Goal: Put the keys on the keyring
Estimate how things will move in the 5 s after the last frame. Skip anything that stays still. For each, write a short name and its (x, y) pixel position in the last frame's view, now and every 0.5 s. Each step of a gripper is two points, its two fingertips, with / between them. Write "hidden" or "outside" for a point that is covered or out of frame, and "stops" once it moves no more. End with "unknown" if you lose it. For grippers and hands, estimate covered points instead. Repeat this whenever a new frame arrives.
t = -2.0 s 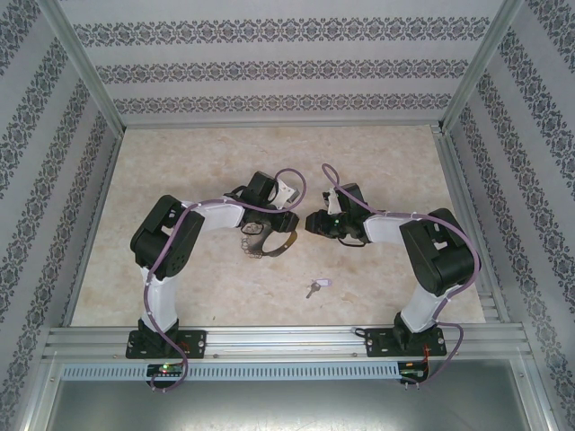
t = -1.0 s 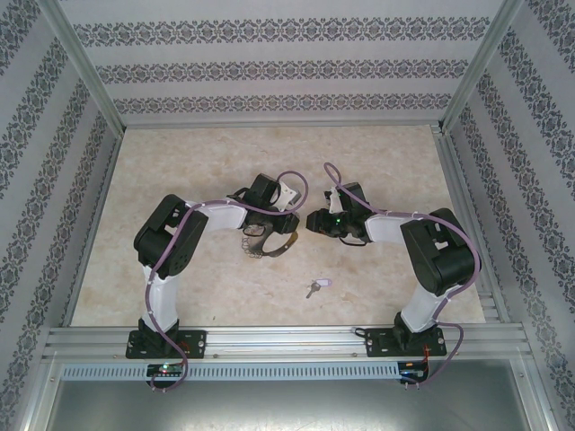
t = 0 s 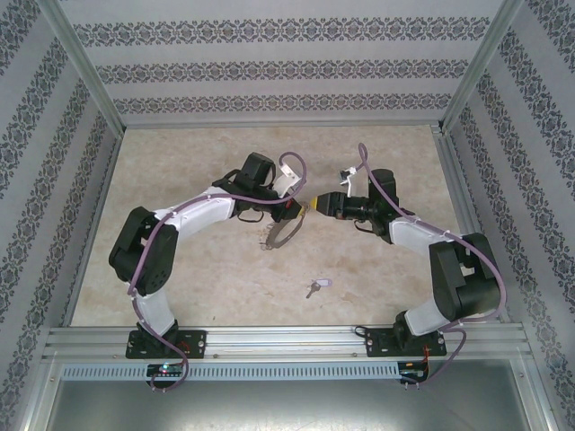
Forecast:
large metal keyring with small rings: (285, 227) (286, 227) (287, 227) (288, 226) (289, 224) (291, 221) (294, 220) (295, 221) stops
robot's left gripper: (302, 211)/(302, 211) (303, 211)/(303, 212) (302, 210)/(302, 210) (304, 209)/(304, 209) (303, 208)/(303, 208) (296, 196)/(304, 203) (295, 190)/(300, 192) (300, 200)/(304, 202) stops
robot's right gripper: (311, 203)/(316, 204) (308, 208)/(312, 209) (305, 211)/(307, 211) (305, 211)/(307, 212) (306, 210)/(306, 211) (307, 209)/(308, 209) (308, 207)/(309, 207) stops

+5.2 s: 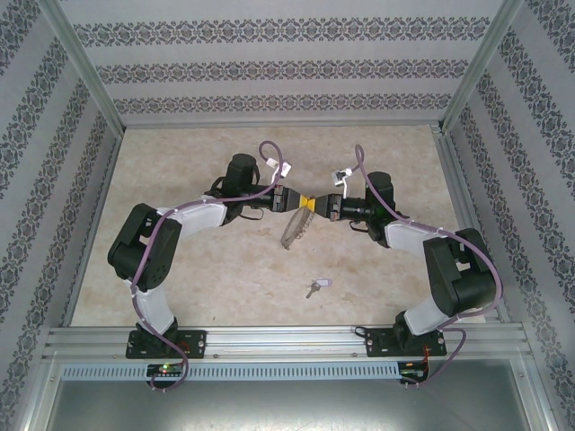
large metal keyring with small rings: (298, 223) (300, 214) (302, 205) (303, 199) (302, 197) (301, 195) (303, 192) (308, 189) (306, 187) stops
robot's left gripper: (305, 201)/(307, 202) (305, 200)/(305, 200) (303, 179)/(303, 180) (303, 174)/(303, 174) (305, 175)/(305, 176) (302, 166)/(306, 175) (294, 155)/(298, 160) (299, 155)/(301, 159) (302, 161)/(304, 165) (305, 164)/(308, 167) (307, 163)/(308, 165)
robot's right gripper: (307, 204)/(307, 204) (316, 195)/(319, 195) (320, 175)/(323, 174) (311, 176)/(313, 174) (306, 176)/(307, 175) (307, 176)/(307, 176) (311, 169)/(311, 169) (311, 163)/(311, 163) stops

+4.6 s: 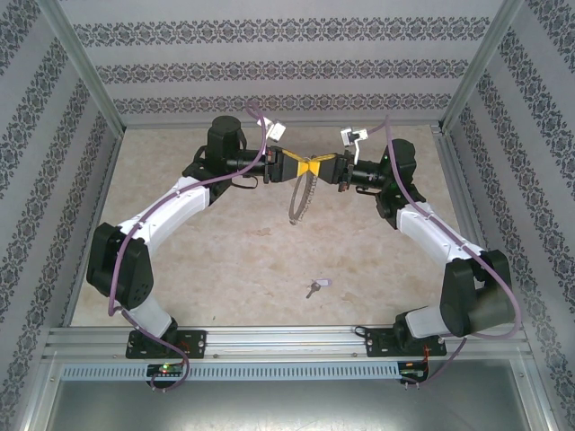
large metal keyring with small rings: (303, 190) (302, 187) (302, 189) (305, 197) (295, 199) (299, 189) (297, 184) (287, 192) stops
robot's left gripper: (306, 164)/(308, 167) (307, 163)/(308, 165) (307, 165)/(307, 165) (302, 171)/(302, 171) (297, 177)/(297, 177) (301, 168)/(301, 168) (296, 163)/(297, 163) (286, 165)/(286, 165) (282, 168)/(282, 168) stops
robot's right gripper: (308, 165)/(308, 164) (308, 165)/(308, 165) (308, 165)/(308, 165) (321, 158)/(325, 154) (338, 170)/(344, 172) (337, 186)/(343, 190) (329, 216)/(340, 222) (310, 260)/(322, 259) (308, 277)/(318, 274) (311, 282)/(318, 279) (313, 282)/(317, 280)

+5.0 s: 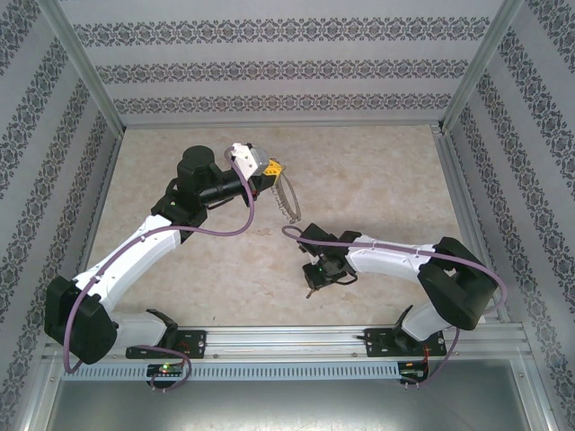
large metal keyring with small rings: (285, 191) (286, 193) (289, 195) (294, 200) (298, 200) (299, 199) (301, 200) (301, 200) (300, 201) (300, 201) (314, 203)
key with purple tag: (316, 287) (326, 256) (326, 217) (315, 187) (311, 185) (306, 186) (305, 187) (305, 187) (306, 188) (308, 188) (316, 189)
robot's left gripper: (281, 169)/(281, 169) (281, 170)/(281, 170) (285, 170)/(285, 171) (293, 175)/(293, 175) (300, 179)/(300, 179) (301, 177)/(301, 177) stops
robot's right gripper: (313, 282)/(317, 280) (319, 268)/(320, 268) (330, 199)/(331, 199) (316, 178)/(316, 178) (312, 177)/(312, 177) (305, 181)/(305, 180) (306, 180)/(306, 179) (305, 178)/(306, 178) (307, 176)/(307, 176) (310, 180)/(310, 179) (320, 179)/(321, 179)

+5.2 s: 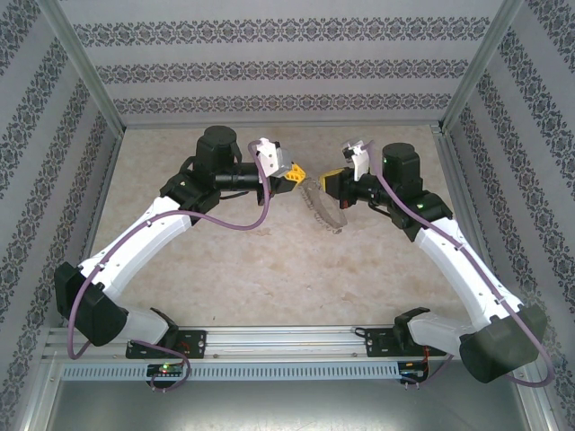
large metal keyring with small rings: (323, 205) (320, 202) (317, 208) (324, 210) (318, 216) (324, 223) (327, 227) (328, 229) (317, 228) stops
key with purple tag: (320, 190) (322, 191) (322, 193) (321, 198) (321, 207) (322, 214) stops
robot's left gripper: (305, 177)/(305, 177) (303, 175)/(305, 183) (310, 183)/(313, 192) (306, 193)/(309, 199) (305, 205)/(308, 210) (309, 210)/(312, 215) (312, 221)/(315, 225) (313, 222)/(316, 226) (315, 220)/(317, 224) (318, 215)/(320, 218) (320, 214)/(322, 216)
robot's right gripper: (320, 179)/(321, 179) (321, 179)/(321, 179) (320, 180)/(320, 180) (319, 187)/(320, 187) (319, 196)/(320, 196) (320, 203)/(320, 202) stops

